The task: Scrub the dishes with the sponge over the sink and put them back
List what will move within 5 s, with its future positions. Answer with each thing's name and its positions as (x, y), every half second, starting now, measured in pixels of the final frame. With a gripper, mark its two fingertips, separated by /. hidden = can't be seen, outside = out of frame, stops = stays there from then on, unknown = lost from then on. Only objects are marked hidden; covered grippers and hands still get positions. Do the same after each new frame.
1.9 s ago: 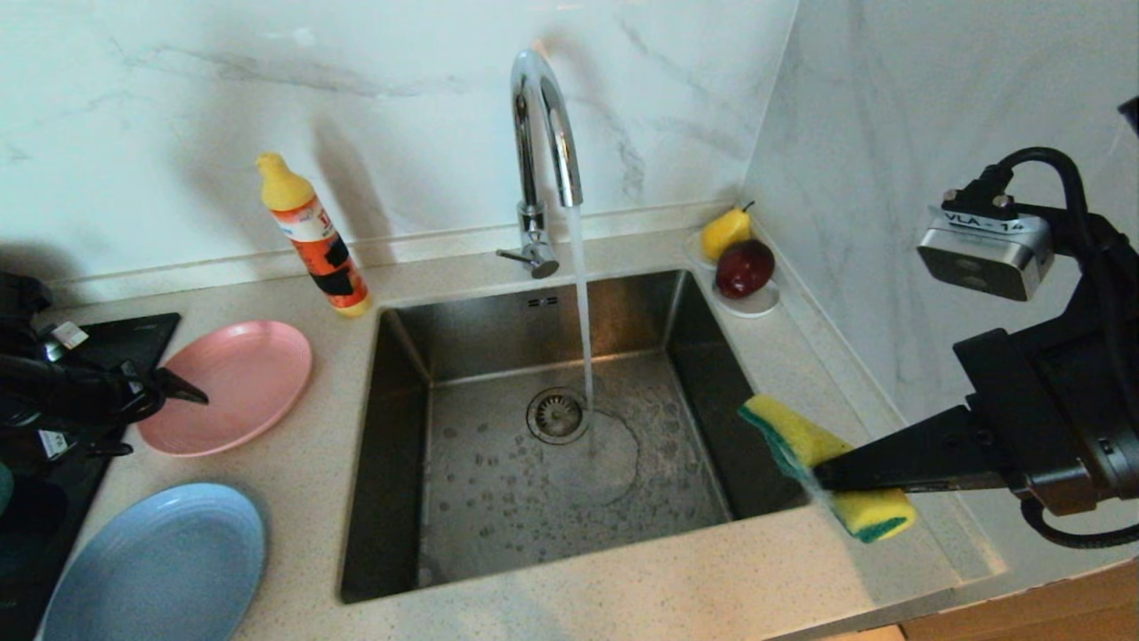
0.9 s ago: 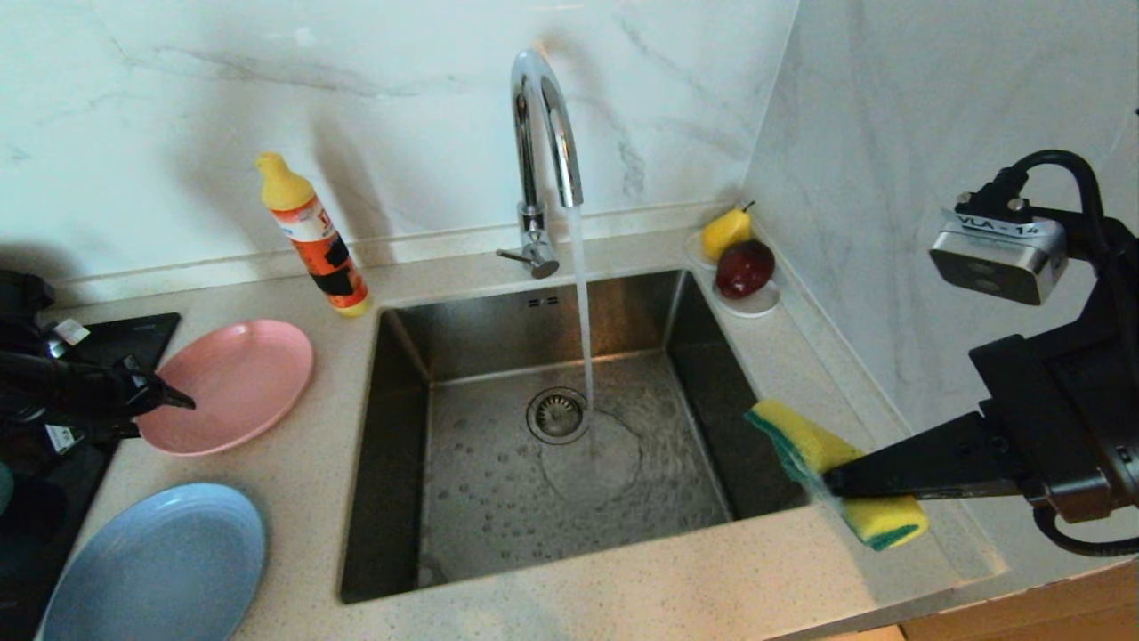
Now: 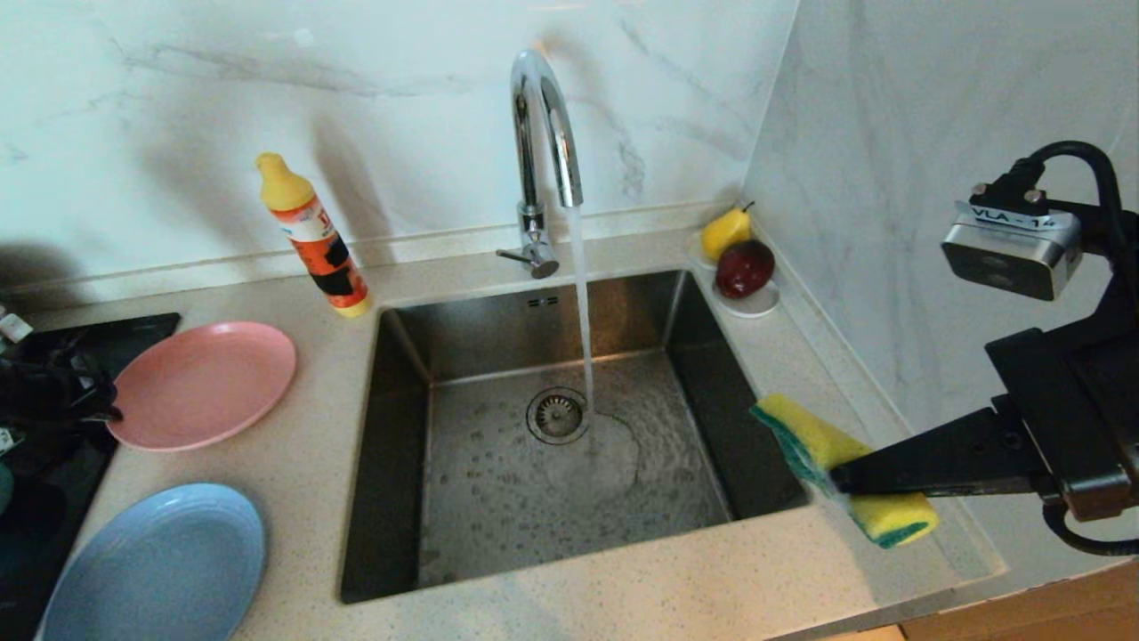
pink plate: (201, 386) (154, 353) (89, 290) (23, 168) (45, 73) (183, 170) (321, 268) (434, 334) (497, 338) (553, 349) (583, 366)
robot's left gripper: (110, 421)/(111, 420) (49, 381)/(51, 381) outside outside outside (94, 201)/(95, 200) (218, 287)/(219, 287) (334, 328)/(335, 328) (405, 339)/(406, 339) (468, 343)/(469, 343) (505, 356)/(506, 356)

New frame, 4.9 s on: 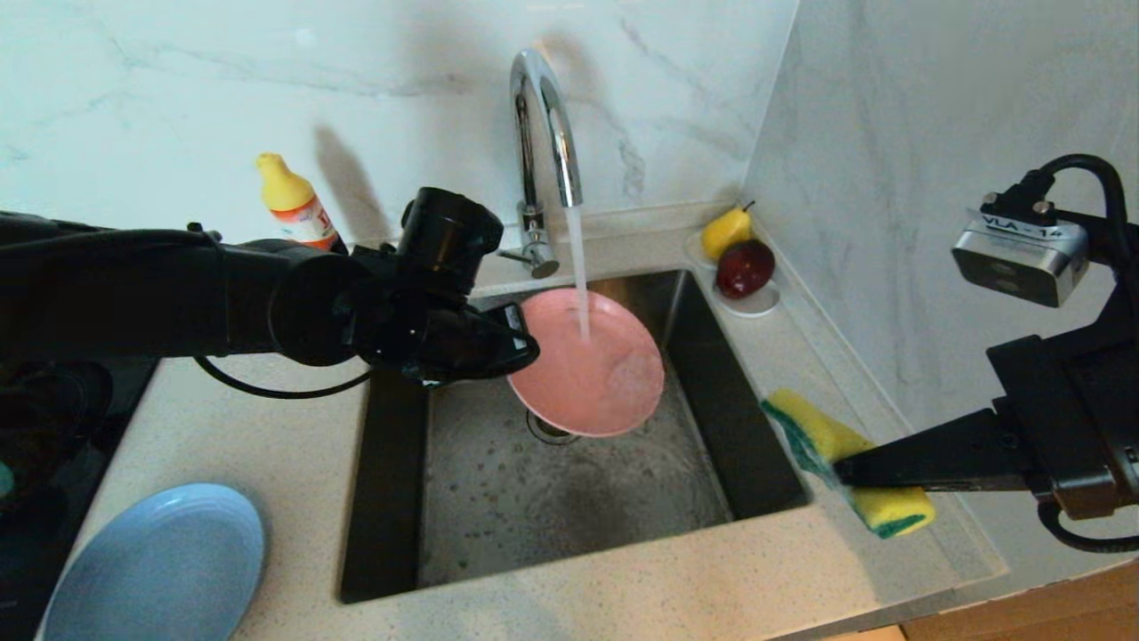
pink plate: (582, 363) (582, 376) (479, 327) (416, 253) (394, 185) (384, 198) (395, 321) (393, 392) (425, 435) (461, 469) (468, 480)
yellow and green sponge: (847, 463) (850, 461) (846, 465) (841, 471) (840, 472) (844, 469) (856, 467) (858, 462) (763, 516) (667, 572) hidden
robot's left gripper: (500, 354)/(501, 353) (503, 368)/(504, 367) (395, 320)/(396, 320) (307, 232)/(309, 232) (273, 148)/(274, 148) (255, 157)/(256, 156) (280, 282)/(281, 282) (276, 339)/(277, 339) (323, 357)/(324, 358) (360, 375)/(361, 375) (370, 399)/(371, 400)
robot's right gripper: (839, 483)/(840, 484) (843, 480)/(844, 481) (839, 487)/(841, 487) (835, 492)/(836, 492) (833, 492)/(835, 492) (835, 490)/(836, 490) (849, 488)/(851, 488) (853, 485)/(854, 486) (768, 552)/(769, 552) (618, 639)/(620, 639) outside

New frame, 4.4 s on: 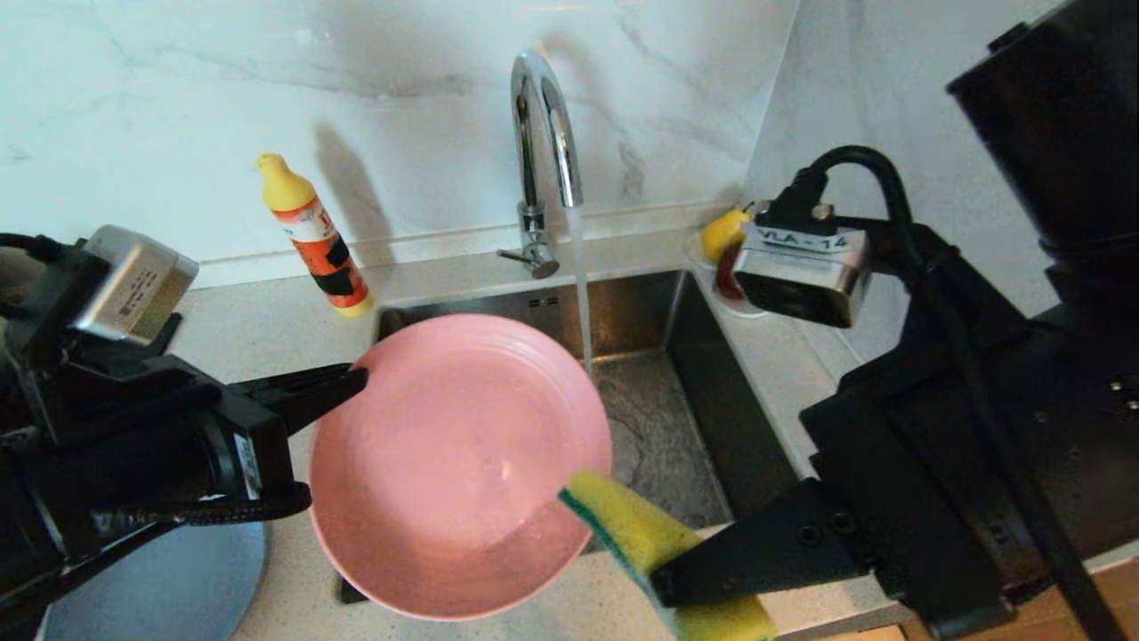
pink plate: (459, 467) (466, 478) (474, 490) (480, 500) (473, 501) (468, 504) (466, 511) (459, 517) (460, 528) stops
yellow and green sponge: (667, 572) hidden hidden hidden (437, 622) (482, 558) (511, 512) (525, 482) (497, 483) (463, 532) (450, 595)
robot's left gripper: (355, 374)/(356, 375) (370, 397)/(371, 397) (371, 390)/(372, 391) (374, 410)/(375, 411) (369, 411)/(370, 412) (366, 415)/(367, 415) (364, 428)/(365, 428) (356, 434)/(357, 435) stops
robot's right gripper: (649, 619)/(652, 617) outside outside outside outside (465, 575)/(468, 574) (500, 529)/(502, 529) (540, 491)/(542, 491) (490, 477)/(493, 477) (427, 551)/(430, 551) (437, 620)/(440, 619)

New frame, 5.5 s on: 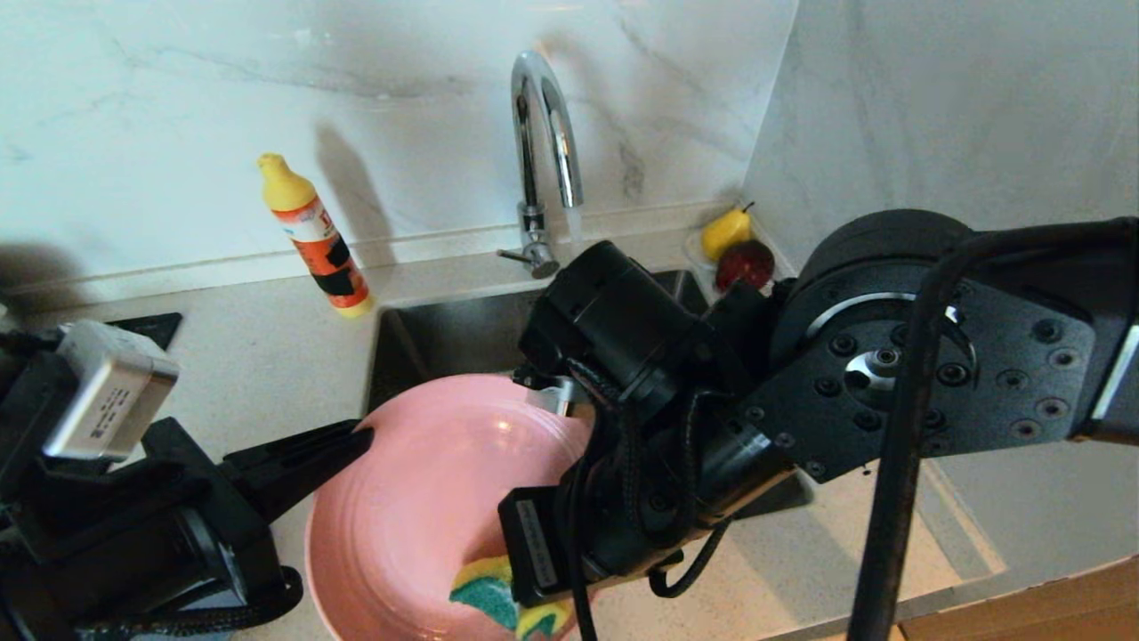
pink plate: (463, 522) (463, 523) (462, 525) (460, 529) (457, 532) (456, 525) (469, 522) (483, 517) (518, 468) (559, 420) (580, 390)
yellow and green sponge: (513, 600) (546, 537) (540, 494) (479, 510) (449, 580) (491, 606) (559, 503) (632, 402) (759, 357) (816, 386) (823, 434)
robot's left gripper: (361, 432)/(362, 433) (361, 430)/(362, 430) (360, 438)/(361, 439) (359, 440)/(360, 441) (358, 445)/(359, 445) (355, 439)/(356, 440) (357, 434)/(358, 435) (377, 437)/(378, 438) (424, 396)/(425, 396) (479, 363)/(480, 363) (499, 353)/(500, 353)
robot's right gripper: (505, 608)/(508, 607) (567, 542)/(569, 542) (541, 481)/(543, 482) (464, 514)/(466, 514) (423, 603)/(426, 602) outside (569, 570)/(572, 570) (621, 413)/(624, 414) (757, 374)/(759, 375) (813, 409)/(814, 409) (820, 455)/(821, 455)

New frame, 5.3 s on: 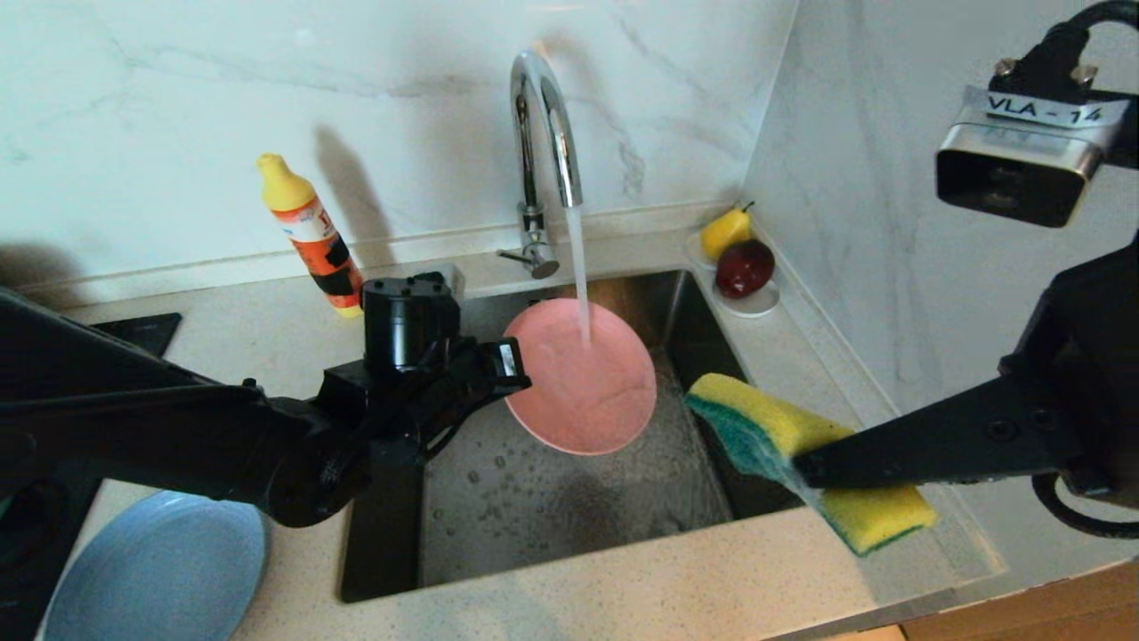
pink plate: (577, 376) (582, 357) (535, 359) (443, 344) (381, 303) (346, 268) (353, 303) (319, 333) (278, 361) (200, 358) (143, 361)
yellow and green sponge: (810, 463) (771, 488) (767, 492) (777, 505) (772, 497) (774, 497) (779, 498) (782, 501) (785, 504) (780, 501) (771, 505)
robot's left gripper: (499, 346)/(500, 346) (505, 327)/(506, 327) (463, 321)/(464, 321) (352, 308)/(353, 309) (278, 269)/(280, 269) (229, 230)/(231, 230) (234, 252)/(235, 253) (229, 326)/(231, 326) (151, 352)/(153, 351) (63, 358)/(65, 358) (6, 376)/(8, 376)
robot's right gripper: (804, 489)/(805, 488) (763, 515)/(764, 515) (760, 522)/(761, 521) (771, 534)/(773, 533) (767, 523)/(768, 523) (768, 523)/(770, 523) (773, 524)/(774, 524) (781, 521)/(783, 521) (780, 527)/(782, 527) (777, 525)/(778, 525) (766, 528)/(768, 528)

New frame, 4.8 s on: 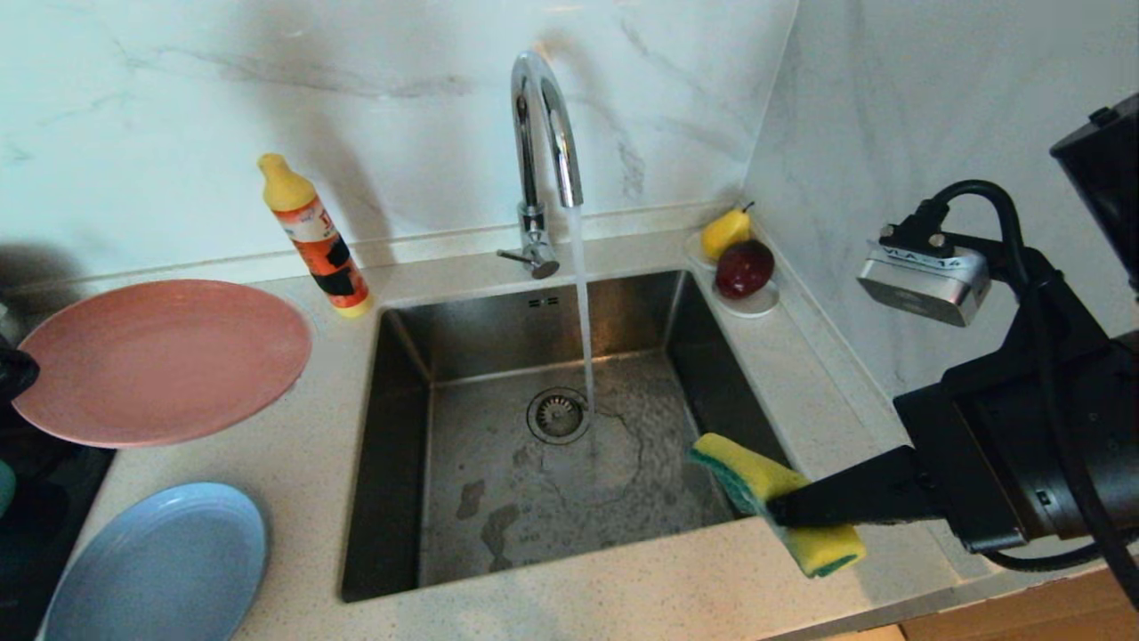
pink plate: (160, 361) (120, 362) (103, 373) (105, 371) (126, 373) (141, 376) (149, 381) stops
yellow and green sponge: (776, 502) (765, 510) (764, 517) (771, 537) (769, 548) (768, 560) (767, 563) (769, 563) (775, 561) (786, 553) (795, 546)
robot's left gripper: (19, 369)/(21, 368) outside outside outside (26, 386)/(26, 385) (44, 391)/(45, 391) (57, 404)/(58, 403) (45, 418)/(72, 396) (13, 414)/(71, 369) (44, 415)/(46, 413) (63, 483)/(64, 483)
robot's right gripper: (773, 526)/(774, 526) (760, 532)/(762, 531) (760, 537)/(762, 537) (769, 560)/(771, 560) (766, 566)/(768, 565) (765, 585)/(766, 584) (763, 585)/(764, 584) (764, 584)/(765, 584) (771, 583)/(772, 583) (782, 573)/(783, 572) (791, 567)/(792, 567)

